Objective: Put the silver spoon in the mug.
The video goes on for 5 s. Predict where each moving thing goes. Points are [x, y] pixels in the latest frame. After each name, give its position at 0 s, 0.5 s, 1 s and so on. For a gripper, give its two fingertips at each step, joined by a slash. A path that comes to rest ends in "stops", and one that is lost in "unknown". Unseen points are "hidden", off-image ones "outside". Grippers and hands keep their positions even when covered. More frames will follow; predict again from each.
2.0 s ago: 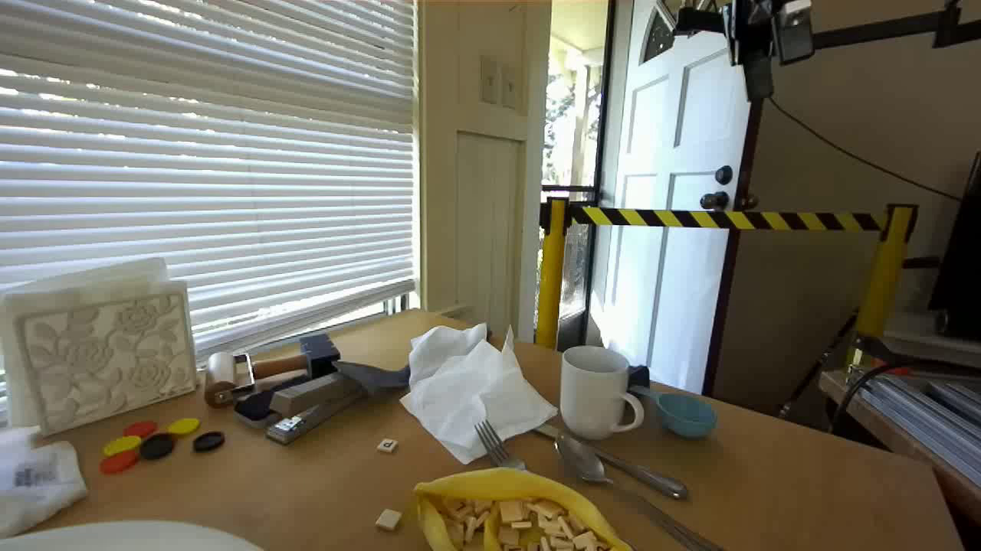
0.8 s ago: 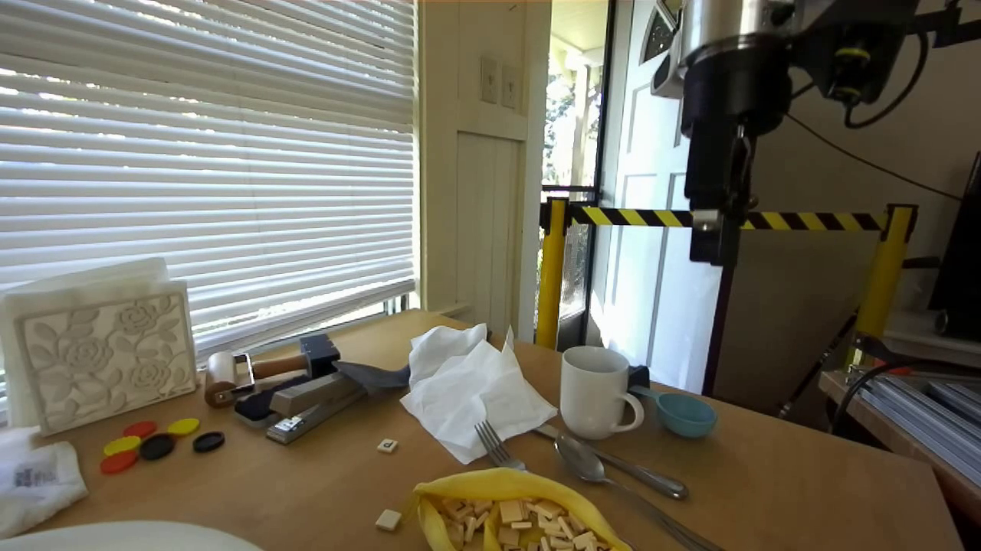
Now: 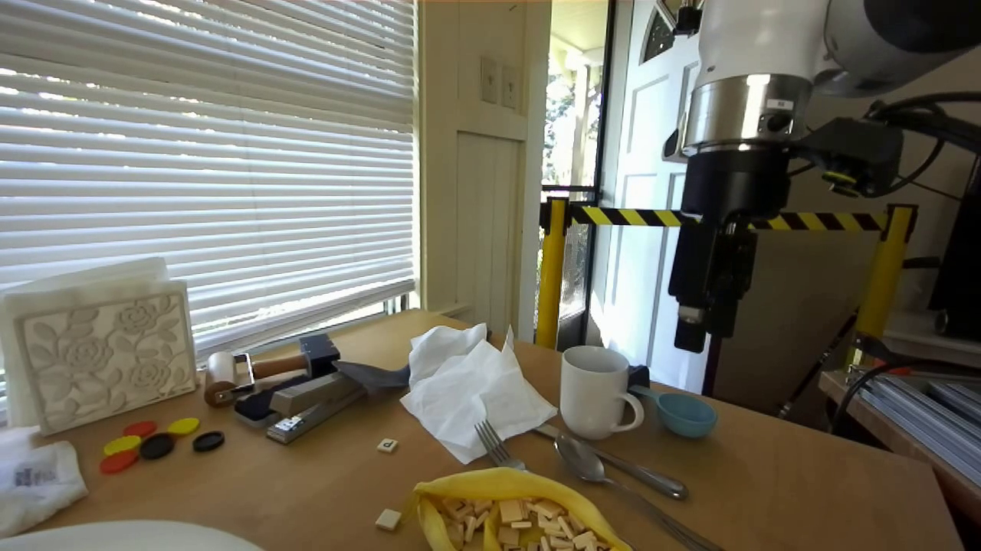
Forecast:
silver spoon: [636, 499] [636, 499] [636, 499] [636, 499] [636, 499] [636, 499] [635, 499] [630, 493] [645, 436] [687, 351] [722, 300]
gripper: [717, 335]/[688, 349] [719, 400]/[666, 426] [708, 448]/[653, 481] [693, 467]/[646, 509] [671, 490]/[639, 525] [667, 506]/[649, 527] [662, 514]/[651, 526] [653, 515]/[648, 522] [663, 447]/[658, 453] [706, 356]/[700, 360] [748, 285]/[742, 289]

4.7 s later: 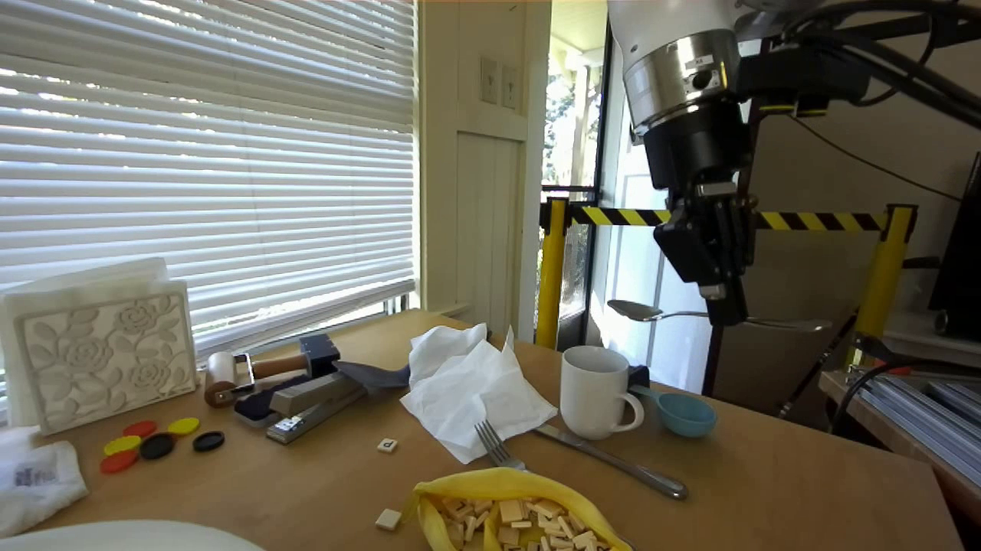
silver spoon: [714, 315] [728, 287] [733, 277] [717, 285] [700, 287] [677, 302] [653, 317] [636, 334] [624, 354] [618, 364] [615, 370]
gripper: [729, 320]/[723, 324] [757, 269]/[752, 273] [754, 271]/[749, 276] [731, 286]/[727, 291] [716, 282]/[713, 286] [700, 291]/[697, 296] [668, 312]/[664, 316] [653, 324]/[648, 328] [640, 347]/[634, 351] [630, 357]/[624, 361] [633, 354]/[619, 363]

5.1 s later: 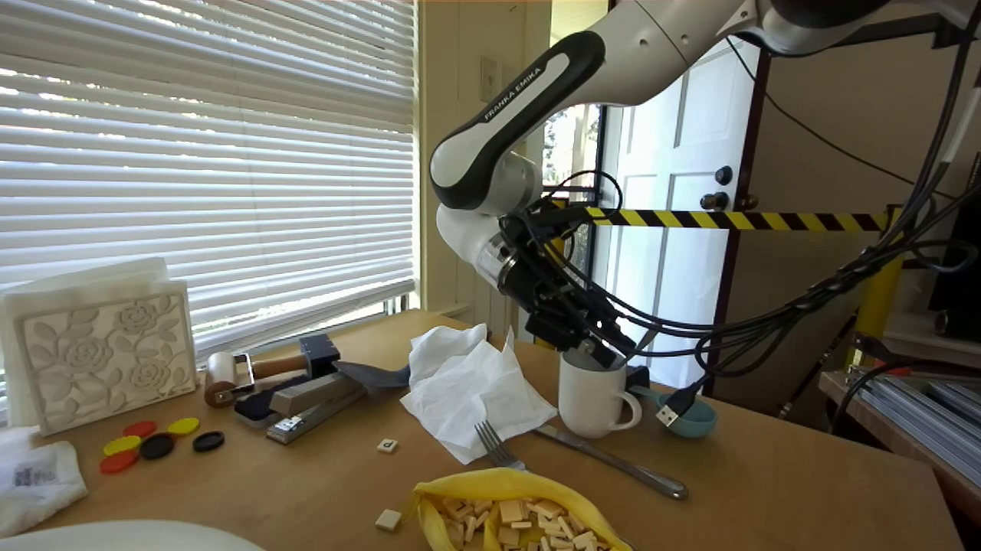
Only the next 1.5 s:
gripper: [634, 352]/[617, 363] [622, 314]/[583, 332] [640, 241]/[609, 259] [691, 187]/[683, 211]

